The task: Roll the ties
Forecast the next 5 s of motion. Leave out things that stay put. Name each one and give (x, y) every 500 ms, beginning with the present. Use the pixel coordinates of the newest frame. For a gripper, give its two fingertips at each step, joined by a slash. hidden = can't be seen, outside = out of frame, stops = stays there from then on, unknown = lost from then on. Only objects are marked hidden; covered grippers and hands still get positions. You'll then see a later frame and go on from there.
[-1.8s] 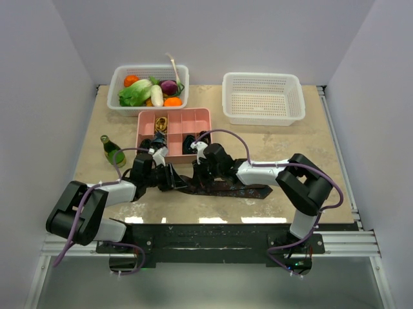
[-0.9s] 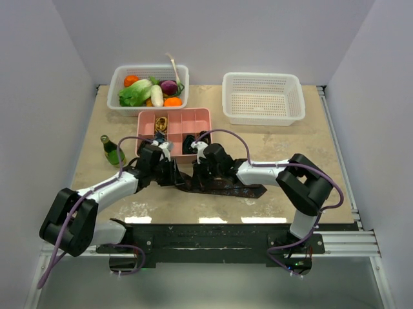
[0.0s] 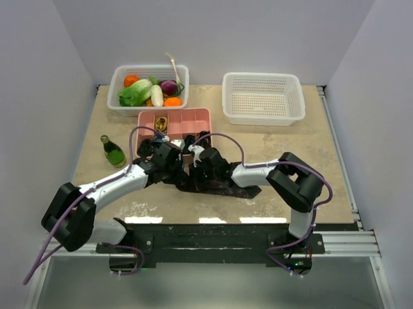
dark floral patterned tie: (215, 187) (208, 184) (204, 183) (202, 183) (204, 184) (208, 184) (212, 184) stops
robot's left gripper: (178, 180)/(184, 180) (171, 179)/(177, 179) (164, 178)/(170, 179) (167, 179)/(173, 181) (173, 179)/(179, 181) (176, 179)/(188, 183) (182, 176)/(195, 179) (165, 170)/(179, 170) (164, 174)/(177, 173) (177, 172)/(184, 171) (185, 176)/(187, 176)
robot's right gripper: (187, 187)/(187, 187) (186, 175)/(186, 175) (199, 176)/(199, 176) (203, 177)/(203, 177) (204, 178)/(204, 178) (205, 179)/(205, 179) (203, 176)/(203, 176) (188, 169)/(188, 169) (185, 176)/(185, 176) (191, 180)/(191, 180) (192, 179)/(192, 179)

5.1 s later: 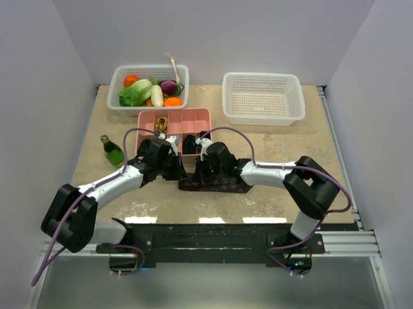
robot's left gripper: (185, 176)/(187, 176) (185, 176)/(189, 176) (180, 173)/(193, 173) (179, 172)/(192, 172) (177, 173)/(191, 174) (177, 174)/(191, 174) (175, 175)/(189, 175) (174, 173)/(188, 173) (162, 168)/(177, 165) (163, 171)/(176, 168) (164, 177)/(176, 172)
robot's right gripper: (193, 179)/(193, 179) (221, 168)/(226, 167) (240, 173)/(254, 173) (247, 178)/(255, 179) (250, 173)/(250, 173) (250, 177)/(250, 177) (249, 185)/(255, 185) (237, 170)/(254, 171) (198, 167)/(198, 167) (187, 172)/(187, 172) (194, 179)/(194, 179)

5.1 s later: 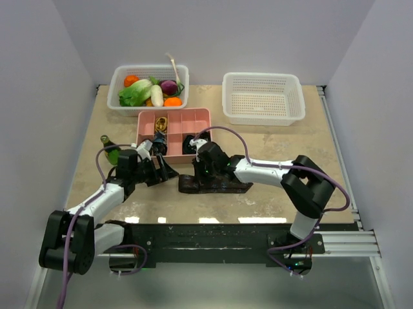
dark floral patterned tie: (214, 184) (212, 185) (210, 186) (210, 186) (209, 186) (208, 186) (208, 187) (209, 186) (205, 184) (201, 183) (195, 181)
robot's left gripper: (166, 178)/(178, 174) (172, 183)/(184, 179) (165, 180)/(179, 176) (165, 184)/(178, 179) (172, 187)/(182, 182) (175, 189)/(183, 185) (178, 189)/(182, 186) (178, 182)/(183, 181) (175, 179)/(180, 178) (173, 176)/(179, 176) (168, 174)/(175, 175)
robot's right gripper: (195, 181)/(195, 181) (198, 184)/(198, 184) (192, 176)/(192, 176) (184, 182)/(184, 182) (185, 183)/(185, 183) (188, 183)/(188, 183) (189, 184)/(189, 184) (188, 182)/(188, 182) stops

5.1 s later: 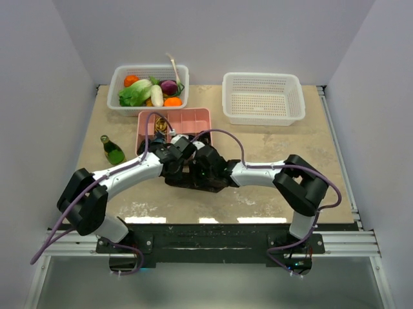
robot's left gripper: (168, 173)/(174, 175) (167, 174)/(173, 176) (171, 174)/(177, 176) (178, 176)/(190, 180) (186, 177)/(199, 182) (173, 166)/(189, 167) (162, 169)/(176, 165) (169, 176)/(180, 172) (171, 179)/(181, 174) (179, 177)/(186, 175) (180, 177)/(187, 175)
robot's right gripper: (188, 182)/(188, 182) (202, 180)/(202, 180) (212, 183)/(212, 183) (213, 182)/(213, 182) (206, 180)/(206, 180) (198, 175)/(198, 175) (188, 172)/(188, 172) stops

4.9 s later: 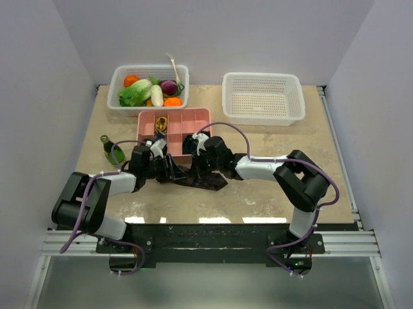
dark floral patterned tie: (199, 179) (201, 180) (199, 179) (197, 180) (195, 183) (192, 183) (188, 184) (180, 184) (181, 187) (184, 189) (185, 190)
robot's left gripper: (180, 177)/(186, 175) (180, 178)/(188, 177) (178, 177)/(186, 176) (177, 175)/(185, 174) (175, 179)/(184, 178) (172, 176)/(182, 177) (171, 173)/(181, 176) (164, 174)/(173, 178) (168, 177)/(176, 181) (173, 180)/(180, 184) (173, 184)/(182, 189)
robot's right gripper: (189, 174)/(189, 174) (191, 170)/(191, 170) (203, 176)/(203, 176) (203, 183)/(203, 183) (201, 188)/(201, 188) (202, 190)/(202, 190) (208, 182)/(208, 182) (222, 176)/(222, 176) stops

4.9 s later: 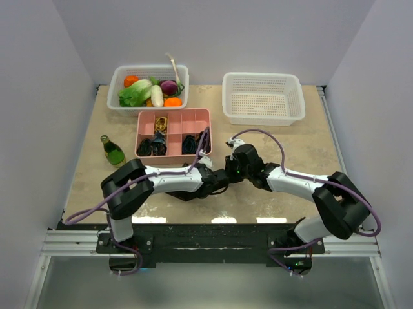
dark floral patterned tie: (185, 190) (188, 191) (188, 188) (188, 188) (188, 188) (188, 188) (188, 188) (188, 187) (189, 187) (192, 187) (191, 175)
robot's left gripper: (173, 183)/(181, 188) (181, 188)/(193, 193) (177, 176)/(195, 179) (160, 173)/(176, 170) (166, 179)/(181, 176) (167, 181)/(181, 178) (177, 184)/(188, 182) (183, 186)/(192, 184) (187, 186)/(195, 185) (191, 187)/(196, 186) (190, 178)/(195, 178)
robot's right gripper: (222, 177)/(223, 177) (222, 178)/(222, 178) (203, 172)/(203, 171) (190, 179)/(190, 179) (185, 182)/(185, 182) (187, 185)/(188, 185) (193, 187)/(193, 187) (194, 188)/(194, 188) (196, 189)/(196, 189) (201, 191)/(201, 191) (198, 164)/(213, 156)

